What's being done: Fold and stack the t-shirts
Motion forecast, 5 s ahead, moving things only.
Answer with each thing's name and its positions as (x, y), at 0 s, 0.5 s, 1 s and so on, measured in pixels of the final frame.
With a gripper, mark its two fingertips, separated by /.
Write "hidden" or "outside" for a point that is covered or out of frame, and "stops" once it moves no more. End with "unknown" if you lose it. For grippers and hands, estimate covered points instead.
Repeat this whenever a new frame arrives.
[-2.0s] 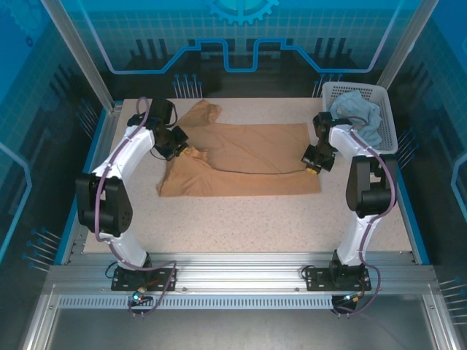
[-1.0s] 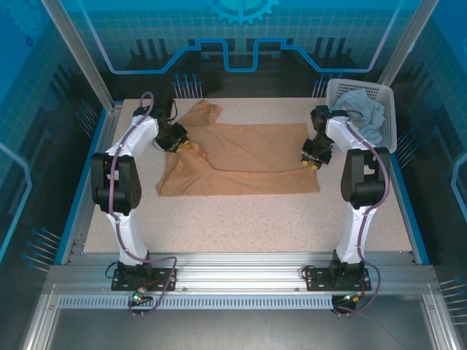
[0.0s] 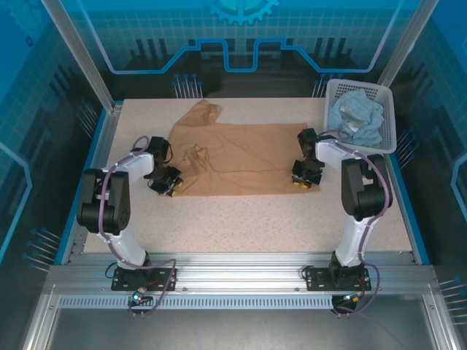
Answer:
tan t-shirt: (234, 155) (228, 167) (225, 175) stops
robot's left gripper: (175, 193)/(178, 188) (158, 217)/(161, 212) (196, 168)/(202, 165) (187, 176)/(193, 173) (182, 176)/(187, 173) (191, 172)/(191, 172) (195, 171)/(204, 166) (190, 167)/(196, 163) (204, 177)/(209, 174) (195, 173)/(200, 171) (194, 173)/(197, 172)
robot's right gripper: (298, 184)/(301, 186) (291, 204)/(299, 206) (276, 188)/(283, 190) (275, 189)/(282, 191) (275, 190)/(282, 192) stops

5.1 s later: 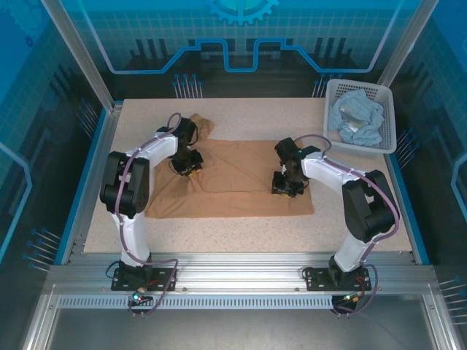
tan t-shirt: (225, 175) (225, 175) (225, 175) (226, 175) (227, 175) (227, 175) (222, 176) (215, 179) (215, 179) (220, 178) (234, 176)
robot's left gripper: (194, 174)/(197, 172) (194, 178)/(196, 177) (198, 176)/(198, 176) (203, 175)/(203, 175) (208, 174)/(208, 174) (187, 179)/(198, 172) (162, 193)/(165, 190) (146, 200)/(150, 195) (179, 181)/(179, 180) (183, 177)/(184, 176) (201, 178)/(202, 177)
robot's right gripper: (276, 194)/(283, 195) (276, 194)/(282, 195) (276, 194)/(282, 196) (276, 194)/(282, 196) (276, 195)/(282, 196) (276, 195)/(283, 196) (274, 192)/(280, 193) (272, 187)/(279, 189) (222, 188)/(226, 189) (241, 184)/(244, 185) (259, 179)/(265, 180)

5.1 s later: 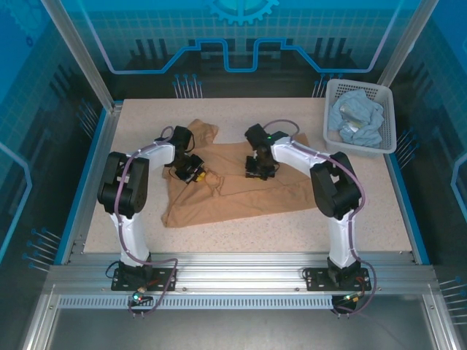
tan t-shirt: (237, 176) (237, 176) (237, 176) (237, 176) (237, 176) (237, 176) (232, 185) (230, 191) stops
robot's left gripper: (201, 178)/(202, 177) (202, 177)/(203, 176) (203, 177)/(203, 176) (200, 178)/(201, 177) (197, 169)/(201, 165) (195, 187)/(197, 184) (186, 193)/(188, 191) (175, 169)/(182, 162) (190, 130)/(199, 123) (190, 123)/(199, 117) (194, 128)/(200, 124)
robot's right gripper: (251, 177)/(256, 178) (214, 178)/(218, 179) (220, 184)/(224, 185) (225, 185)/(228, 186) (230, 173)/(234, 174) (286, 169)/(290, 171) (292, 194)/(297, 196) (288, 185)/(297, 188) (296, 159)/(305, 162) stops

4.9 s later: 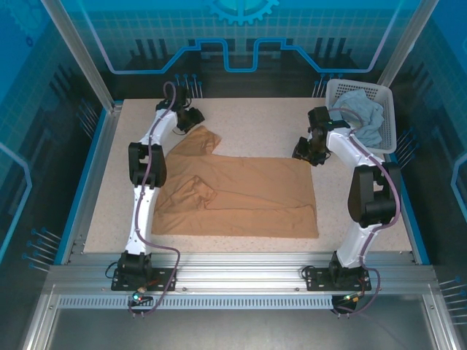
tan t-shirt: (229, 192) (229, 192) (229, 192) (229, 192) (229, 192) (229, 192) (231, 196) (232, 201) (232, 205) (233, 209) (233, 209)
robot's left gripper: (193, 127)/(201, 122) (197, 131)/(205, 127) (198, 133)/(199, 133) (198, 132)/(198, 132) (198, 129)/(198, 129) (196, 128)/(196, 128) (182, 154)/(182, 154) (167, 183)/(168, 182) (168, 208)/(168, 208) (167, 212)/(167, 212) (166, 215)/(166, 215)
robot's right gripper: (296, 158)/(305, 162) (296, 157)/(304, 160) (296, 157)/(304, 161) (301, 159)/(309, 163) (303, 160)/(309, 162) (307, 158)/(307, 158) (307, 162)/(308, 162) (312, 181)/(313, 181) (311, 189)/(312, 189) (314, 195)/(314, 195) (313, 198)/(321, 200)

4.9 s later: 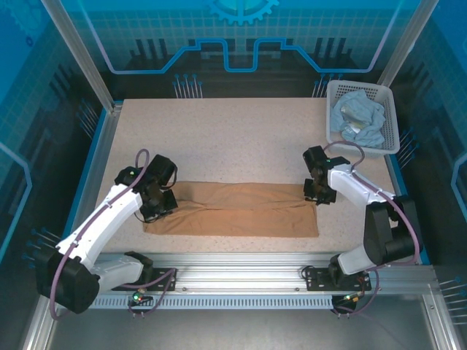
robot's left gripper: (165, 214)/(166, 214) (165, 215)/(165, 215) (164, 215)/(164, 215) (164, 215)/(165, 215) (164, 211)/(164, 211) (162, 220)/(171, 217) (176, 187)/(180, 185) (163, 183)/(164, 181) (160, 168)/(166, 165) (152, 201)/(162, 194) (156, 196)/(159, 193)
robot's right gripper: (312, 199)/(320, 200) (309, 195)/(318, 198) (310, 201)/(318, 204) (315, 203)/(316, 203) (317, 203)/(317, 203) (317, 207)/(323, 209) (305, 195)/(306, 196) (303, 188)/(305, 188) (297, 172)/(302, 174) (291, 175)/(299, 177) (295, 179)/(302, 181)

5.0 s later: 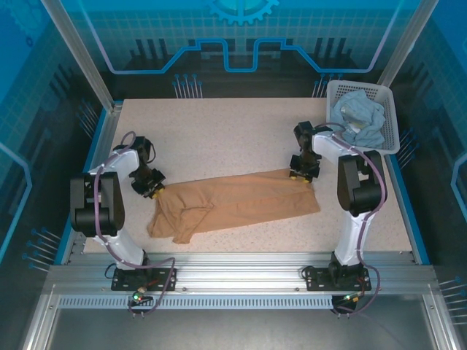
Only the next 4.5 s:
tan t-shirt: (231, 203) (230, 201) (229, 196) (227, 189) (227, 182) stops
robot's left gripper: (156, 195)/(159, 193) (153, 187)/(153, 187) (147, 177)/(148, 176) (150, 169)/(150, 169) (150, 167)/(162, 160) (173, 182)/(181, 178) (182, 182)/(182, 182) (192, 195)/(192, 195) (198, 211)/(207, 206) (192, 204)/(200, 199)
robot's right gripper: (295, 179)/(302, 181) (297, 173)/(304, 175) (299, 172)/(305, 174) (297, 168)/(303, 169) (291, 154)/(302, 157) (270, 167)/(282, 169) (270, 167)/(282, 170) (271, 169)/(282, 171) (273, 174)/(284, 176) (273, 174)/(285, 177)

